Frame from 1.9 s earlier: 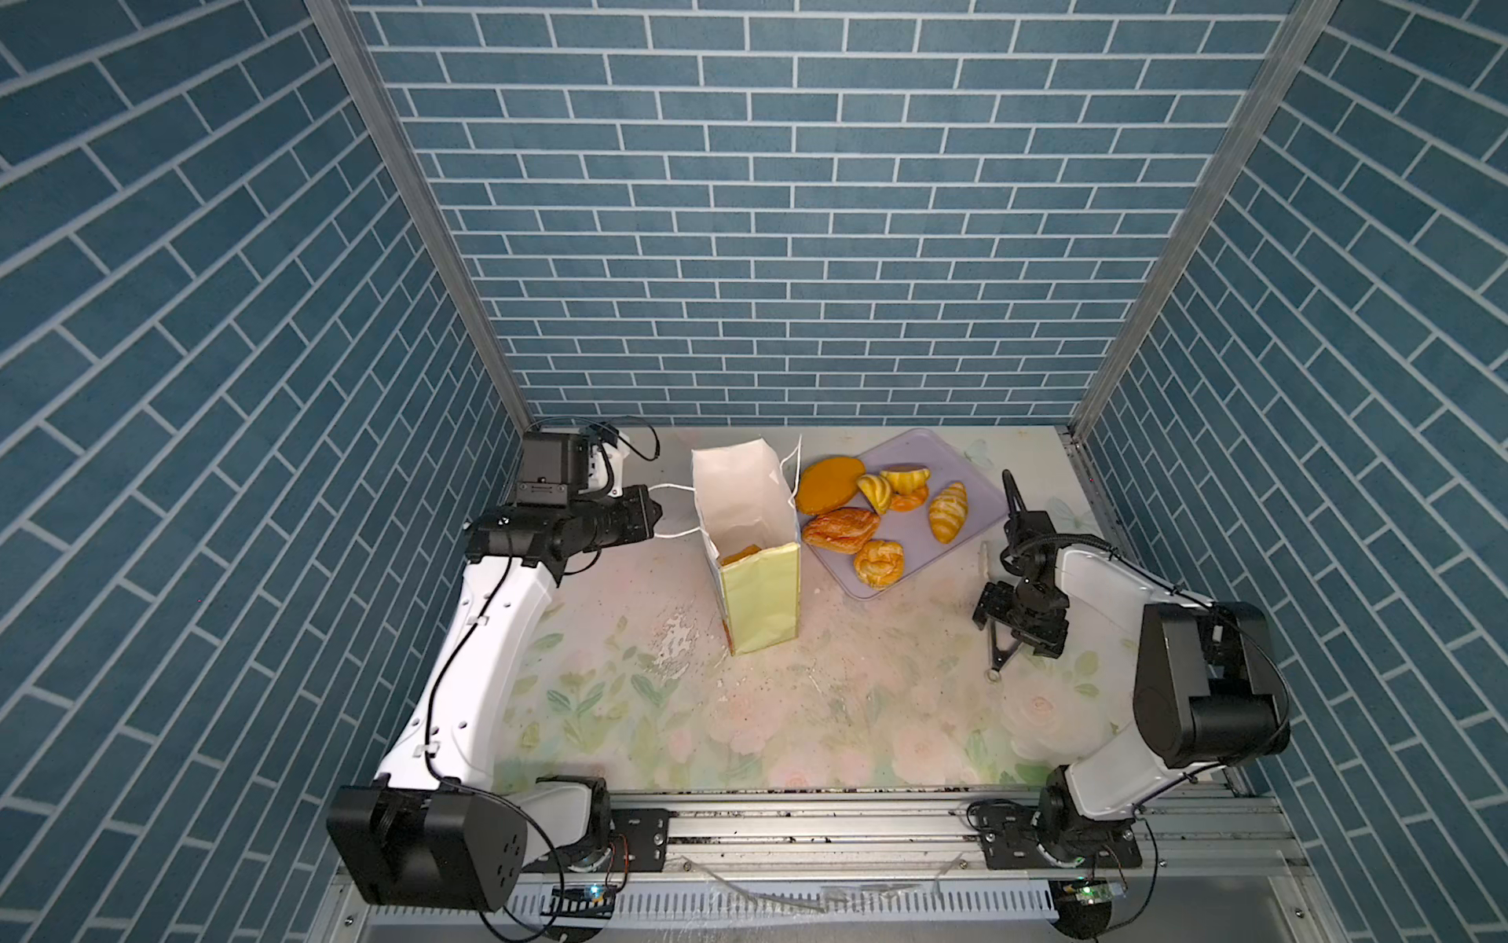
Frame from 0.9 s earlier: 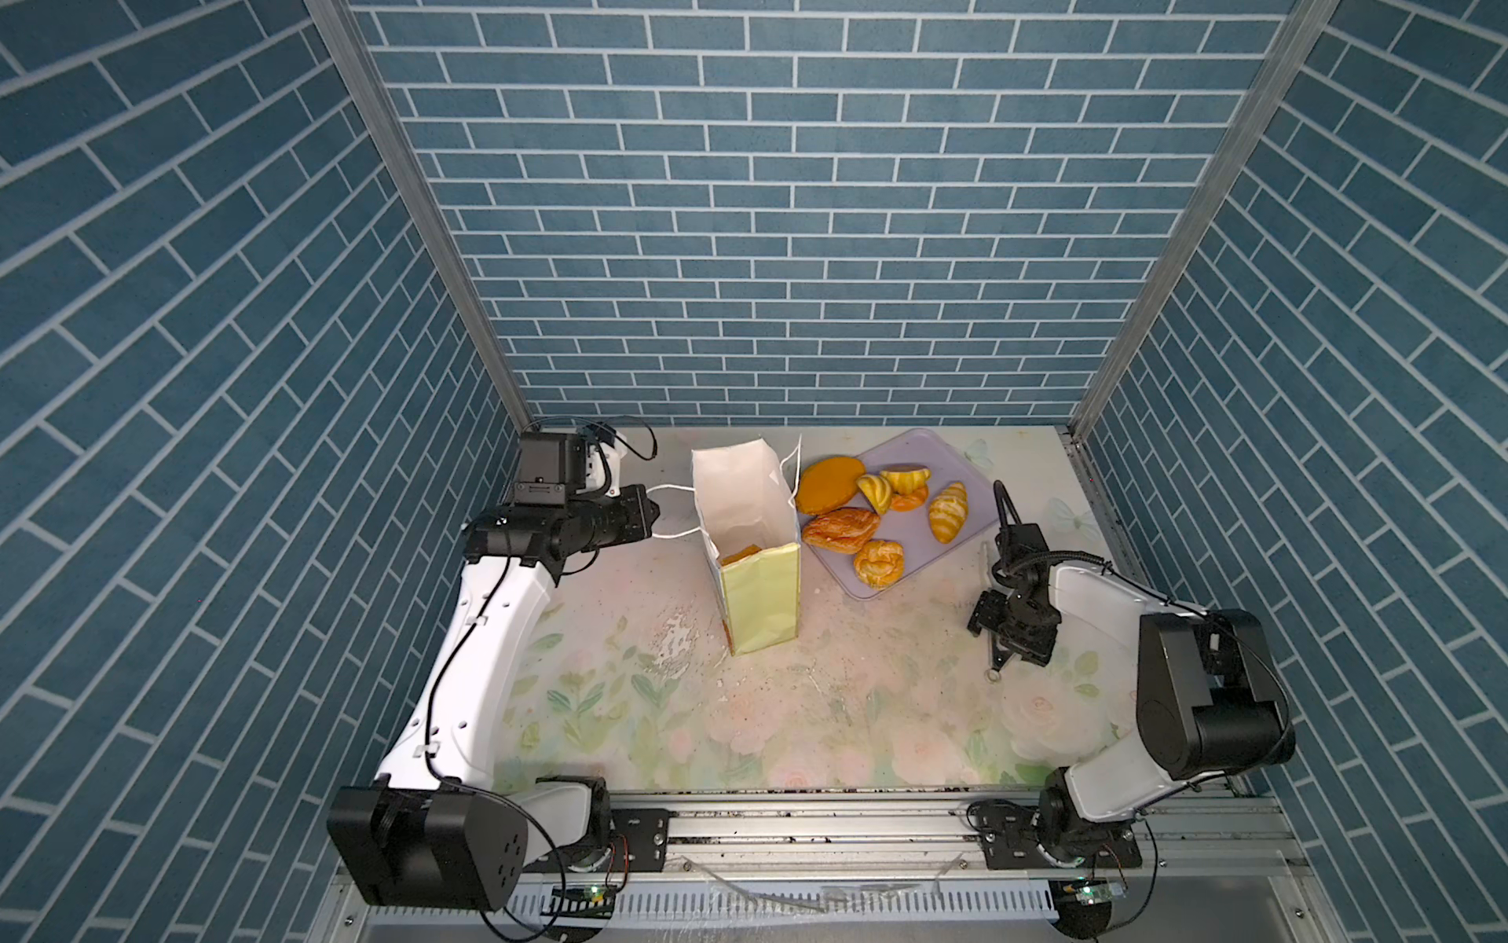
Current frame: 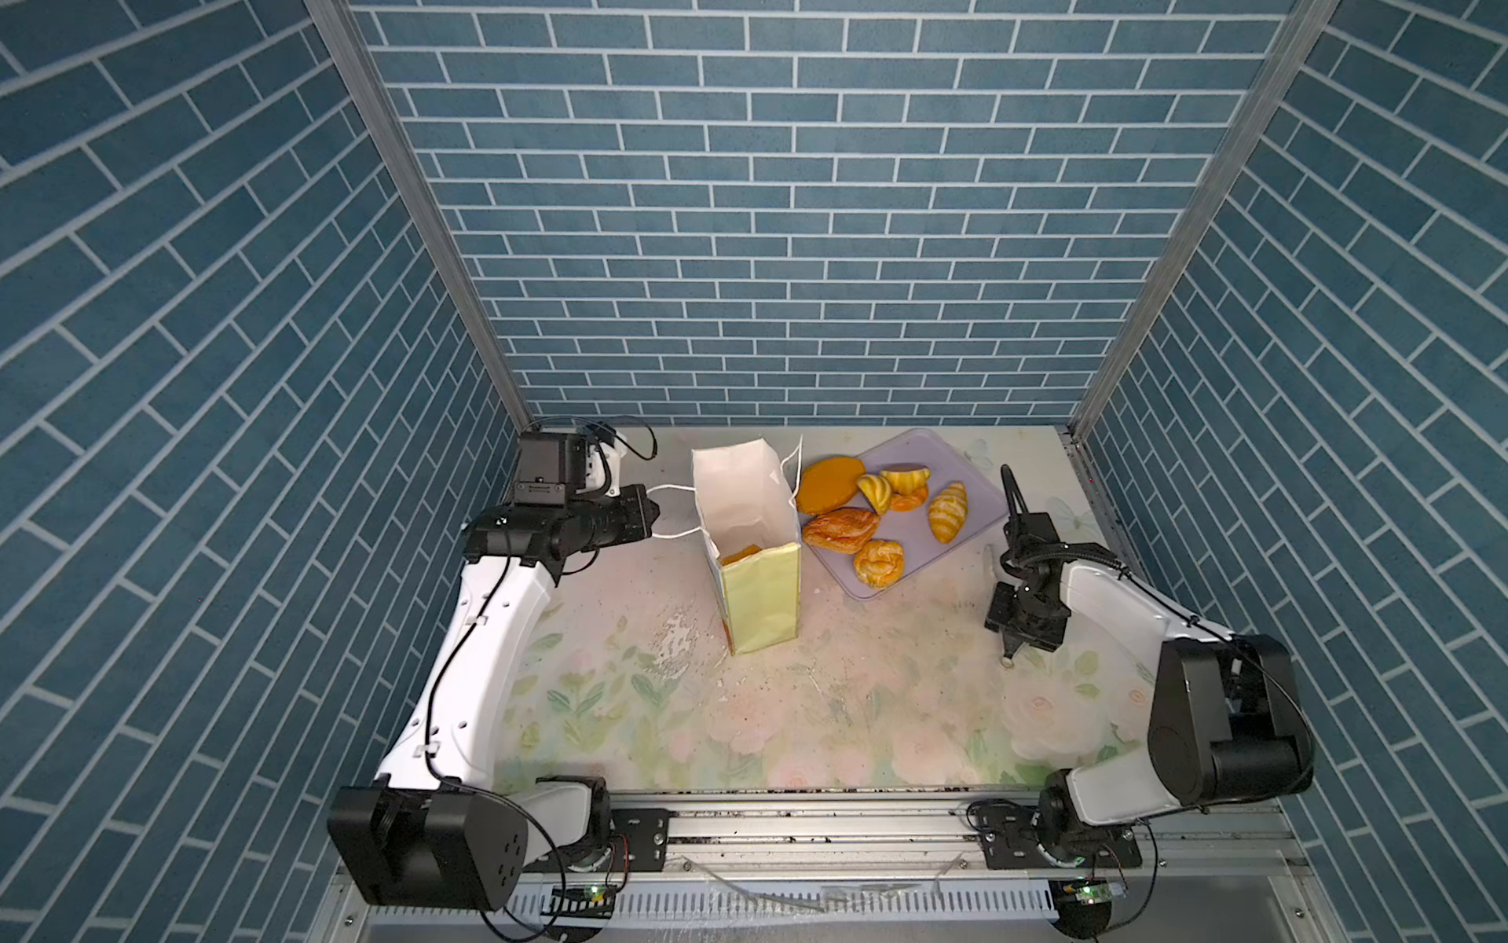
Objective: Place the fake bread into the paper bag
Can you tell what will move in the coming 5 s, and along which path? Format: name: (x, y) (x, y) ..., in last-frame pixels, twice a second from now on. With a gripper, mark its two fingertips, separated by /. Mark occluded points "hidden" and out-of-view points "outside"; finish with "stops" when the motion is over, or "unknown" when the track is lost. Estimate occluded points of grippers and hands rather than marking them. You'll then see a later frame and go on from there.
metal tongs with white tips: (1011, 601) (1009, 611) (1008, 613) (1007, 613) (1006, 613) (1011, 606) (1029, 579) (1044, 558) (1049, 539) (1021, 519) (976, 500)
robot's right gripper: (995, 628)/(1029, 641) (1019, 575)/(1059, 585) (989, 647)/(1038, 664) (975, 640)/(1019, 657) (977, 636)/(1014, 653) (993, 633)/(1021, 644) (1011, 611)/(1037, 617) (1029, 599)/(1055, 601) (1038, 562)/(1064, 564) (1001, 535)/(1028, 537) (967, 518)/(993, 520)

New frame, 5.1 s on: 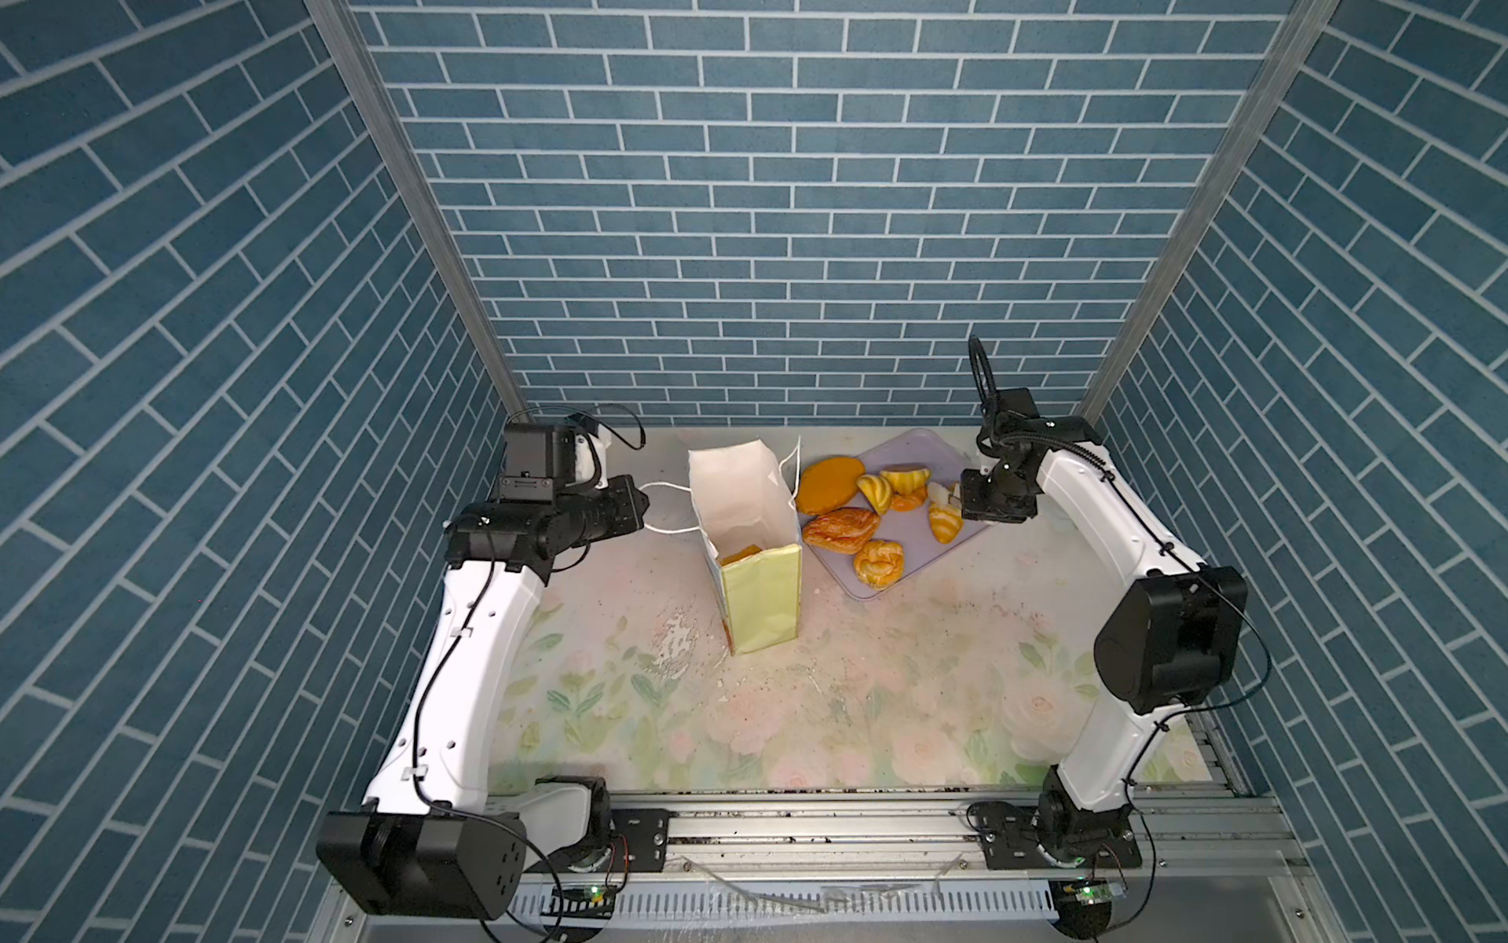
metal tongs with white tips: (971, 497) (964, 500) (968, 502) (979, 492) (958, 438) (842, 414) (798, 471) (783, 482) (794, 441) (889, 432) (897, 474)
croissant: (947, 512) (945, 514) (945, 514) (948, 495) (920, 414) (793, 387) (752, 456) (742, 513) (728, 538) (713, 542) (712, 542)
robot's left gripper: (638, 503)/(647, 501) (634, 501)/(646, 498) (628, 500)/(647, 495) (628, 500)/(652, 494) (649, 494)/(674, 489) (656, 486)/(672, 482) (668, 485)/(668, 485) (662, 480)/(662, 480) (639, 489)/(639, 489) stops
robot's right gripper: (963, 515)/(989, 517) (957, 520)/(977, 522) (960, 526)/(979, 527) (968, 511)/(986, 512) (971, 456)/(990, 456) (867, 435)/(885, 426) (817, 498)/(832, 486) (804, 511)/(826, 490) (813, 466)/(837, 448) (902, 447)/(930, 436) (909, 509)/(934, 500)

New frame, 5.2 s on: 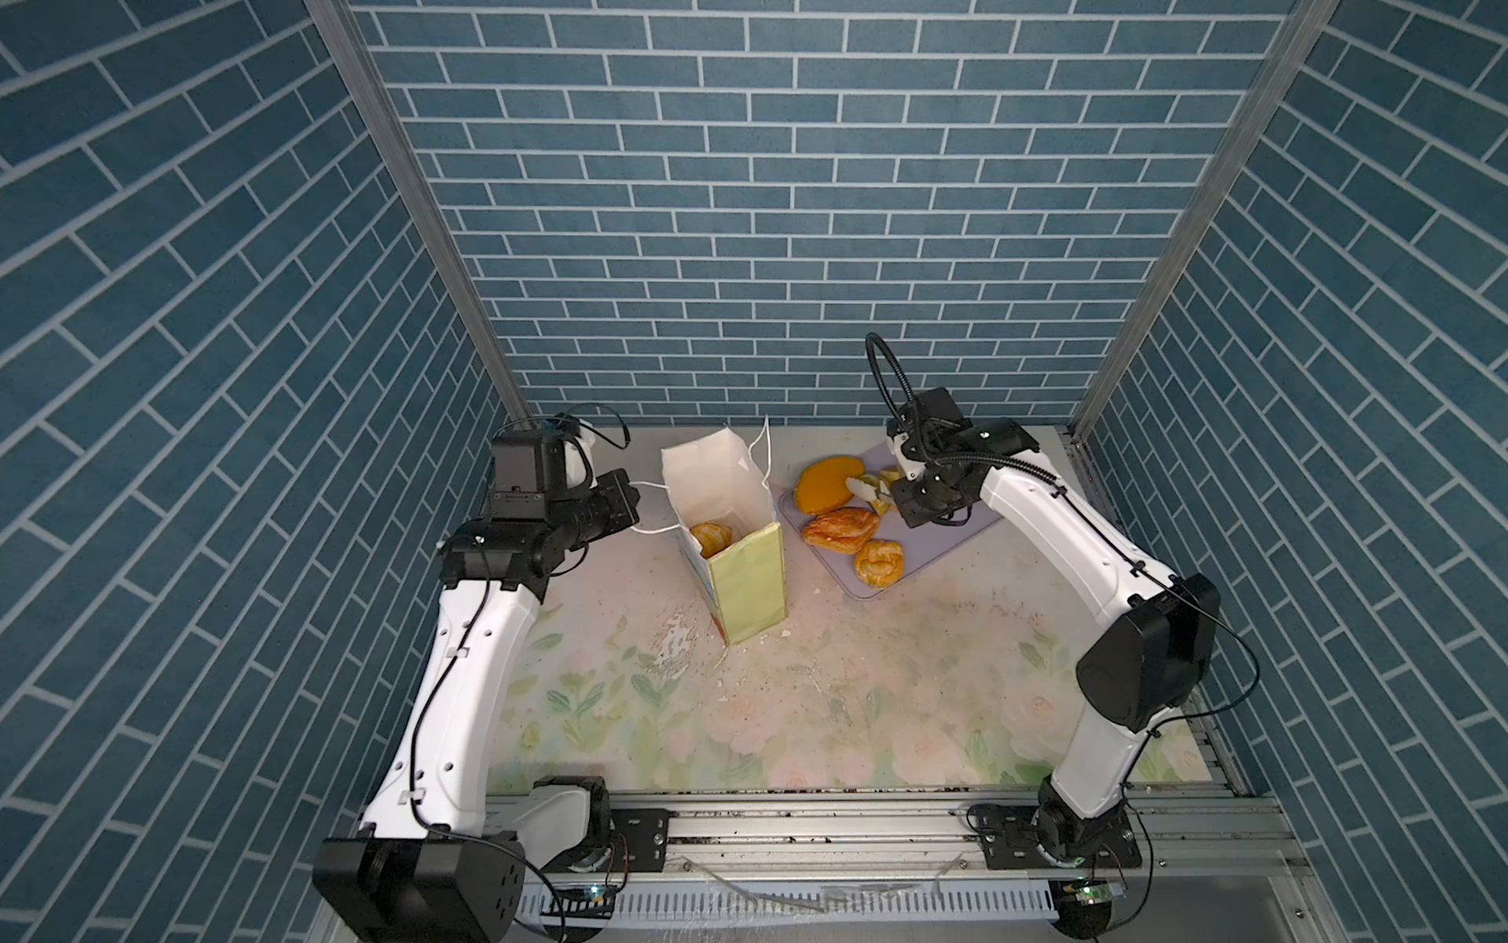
metal tongs with white tips: (898, 493) (895, 493) (902, 490) (853, 479) (805, 469) (764, 466) (784, 442) (897, 426) (937, 484) (928, 484) (920, 479)
striped yellow roll: (874, 493) (874, 495) (879, 490) (815, 475) (750, 460) (715, 471) (721, 515) (735, 519) stops
robot's right gripper: (904, 511)/(927, 502) (898, 509)/(913, 502) (910, 508)/(924, 500) (928, 459)/(944, 451) (848, 423)/(862, 410) (796, 493)/(809, 477) (801, 465)/(820, 444) (922, 452)/(947, 440) (951, 502)/(976, 496) (933, 500)/(958, 495) (918, 495)/(942, 491)

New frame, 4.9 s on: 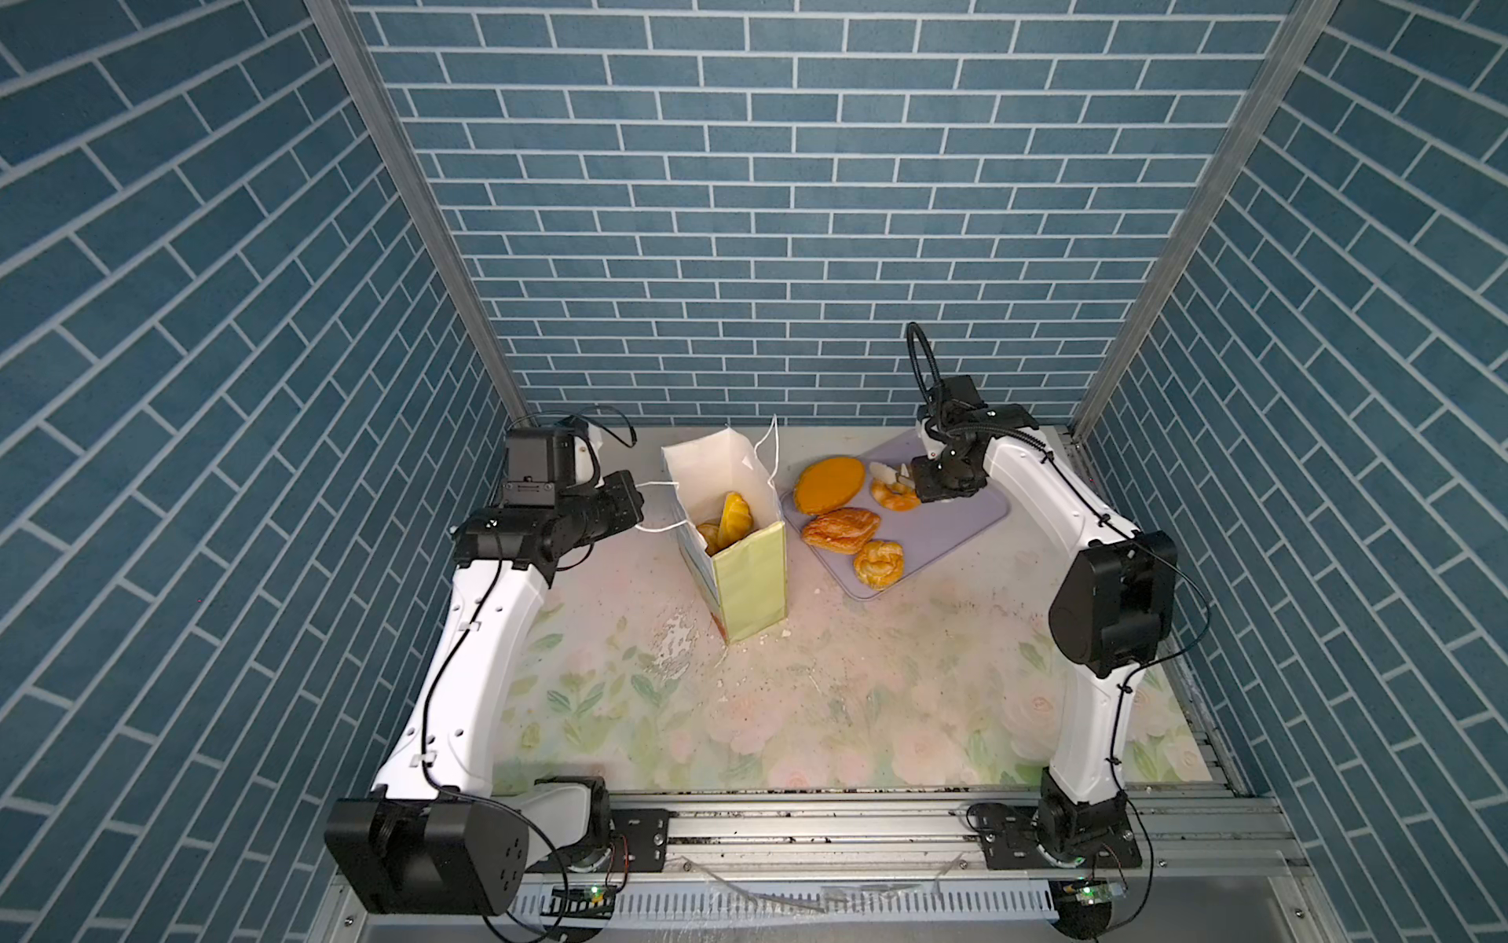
metal tongs with white tips: (919, 479) (924, 481) (940, 472) (911, 437) (836, 428) (794, 456) (762, 467) (840, 436) (931, 424) (926, 477) (927, 493)
small ridged yellow bun: (893, 481) (898, 476) (912, 458) (877, 409) (798, 406) (757, 465) (726, 519) (713, 522) (700, 519) stops
robot's right gripper: (919, 493)/(943, 488) (922, 499)/(941, 495) (946, 494)/(966, 489) (930, 458)/(950, 450) (826, 471)/(842, 455) (784, 505)/(798, 489) (781, 491)/(801, 469) (832, 436)/(857, 417) (939, 448)/(967, 440) (928, 494)/(954, 491) (928, 511)/(952, 508)

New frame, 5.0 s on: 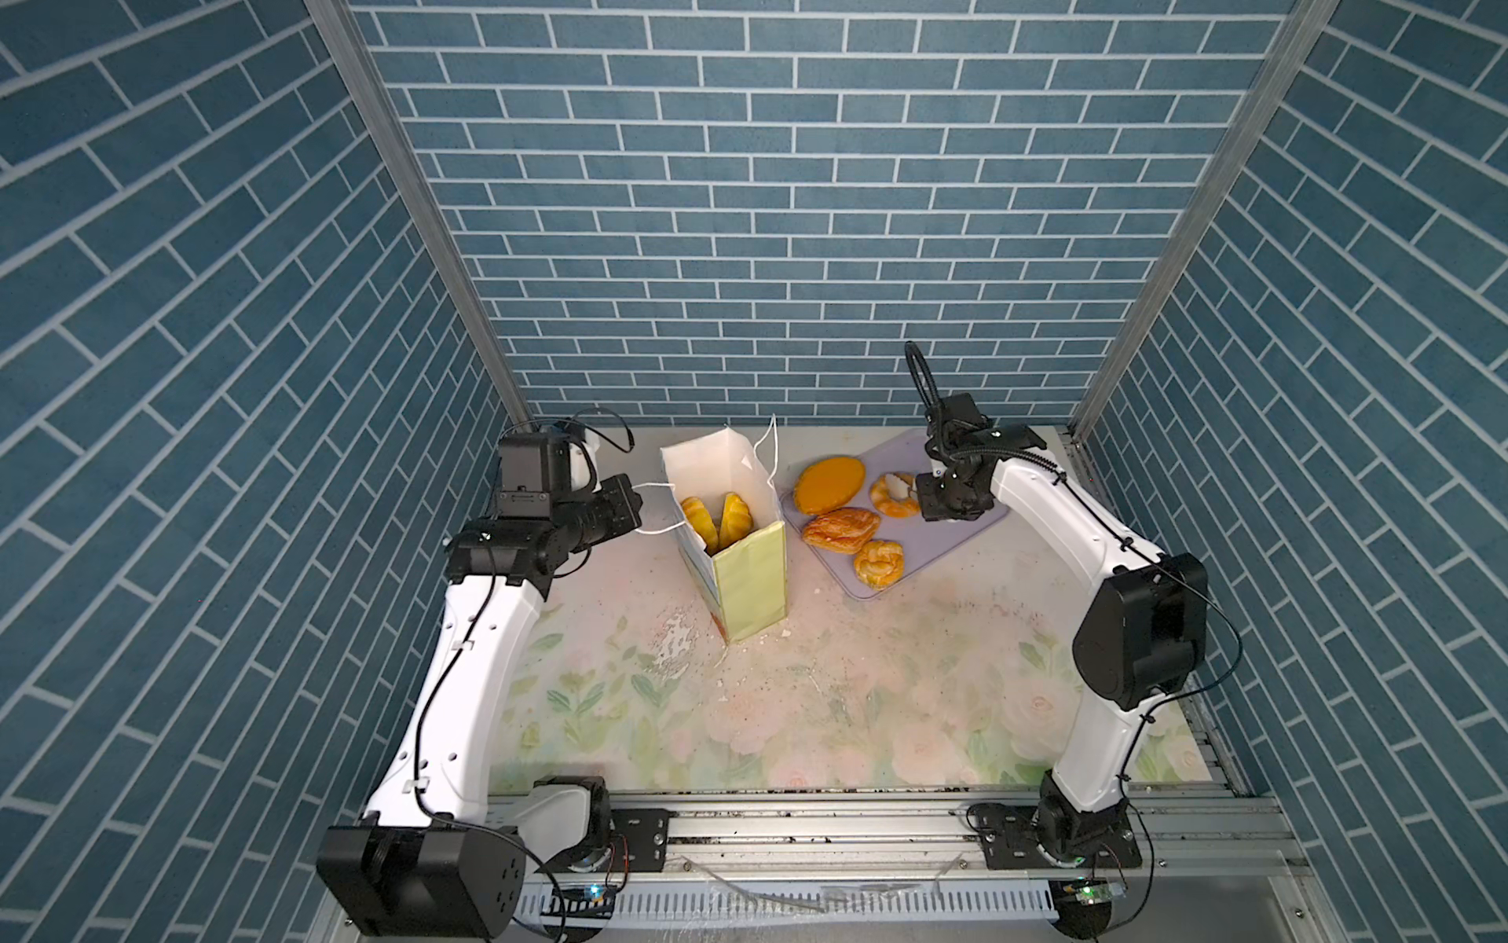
metal tongs with white tips: (926, 493) (933, 500) (938, 499) (940, 493) (958, 462) (895, 383) (796, 432) (781, 480) (780, 459) (850, 400) (923, 438)
ring-shaped bread: (898, 495) (898, 495) (900, 489) (900, 481) (913, 432) (828, 332) (719, 405) (716, 470) (732, 527) stops
robot's right gripper: (927, 510)/(951, 507) (928, 519)/(951, 517) (931, 524)/(947, 523) (934, 515)/(949, 514) (959, 491)/(975, 491) (912, 416)/(929, 411) (816, 460)/(830, 450) (811, 503)/(823, 490) (809, 486)/(829, 466) (862, 428)/(884, 414) (938, 463)/(960, 455)

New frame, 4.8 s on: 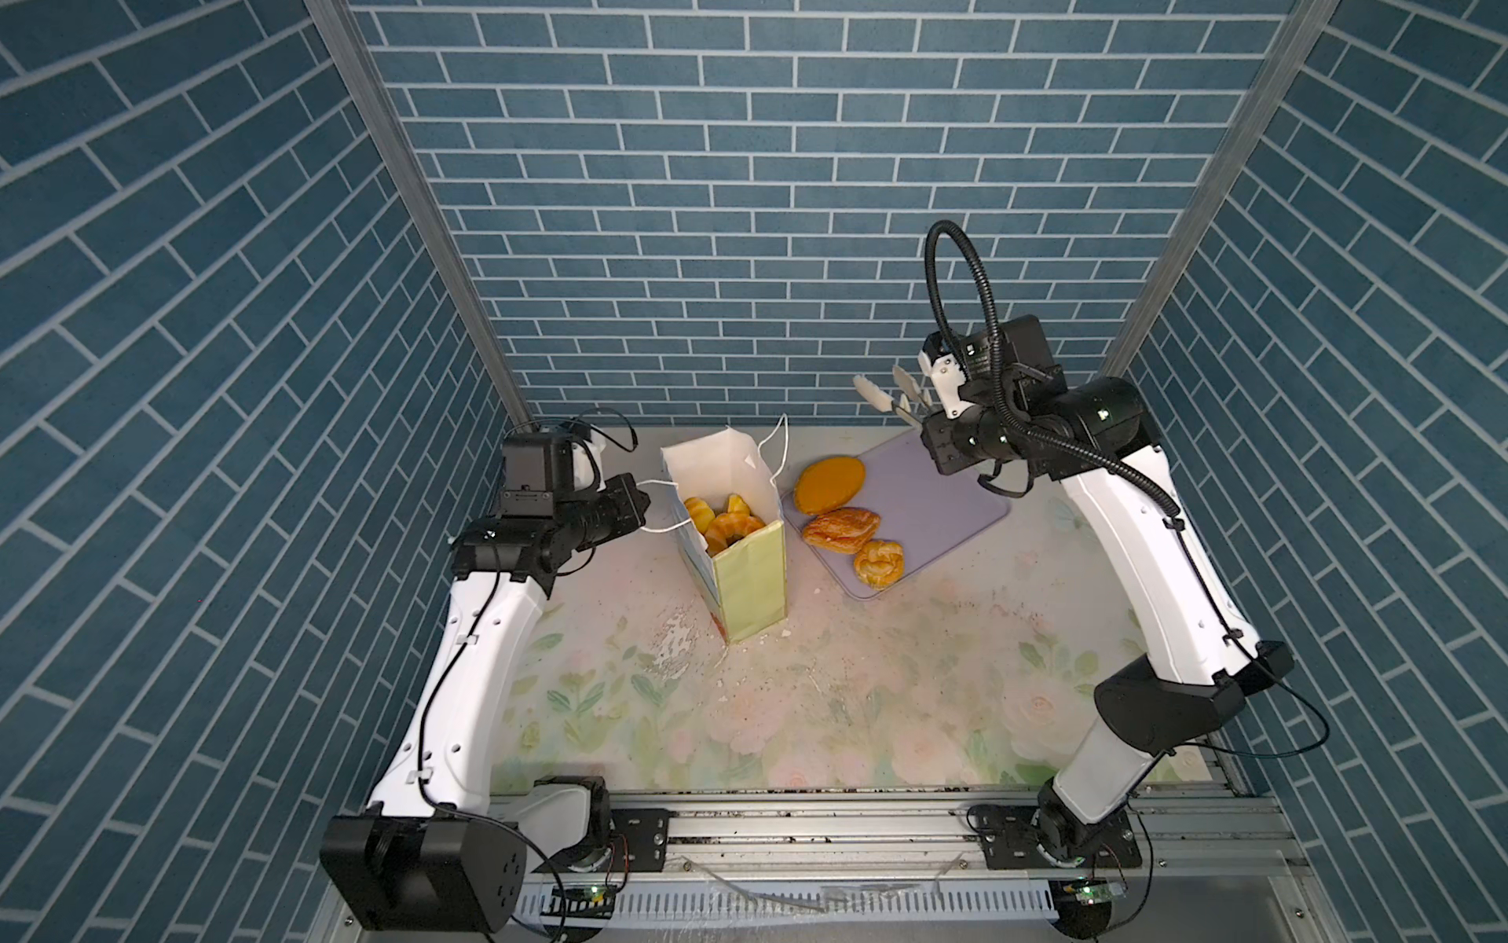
metal tongs with white tips: (914, 413) (940, 489) (915, 534) (899, 554) (906, 555) (919, 538) (933, 520) (885, 488) (822, 453) (782, 454) (773, 484)
round knotted pastry: (879, 563) (879, 563) (879, 563) (877, 562) (884, 552) (897, 529) (909, 505) (851, 465) (774, 422) (729, 425) (734, 486)
robot's right gripper: (925, 438)/(948, 429) (953, 513)/(974, 506) (928, 554)/(950, 546) (908, 579)/(930, 568) (920, 578)/(943, 566) (923, 573)/(942, 563) (939, 550)/(957, 540) (952, 459)/(972, 450) (875, 415)/(892, 403) (800, 478)/(813, 462) (800, 509)/(820, 487)

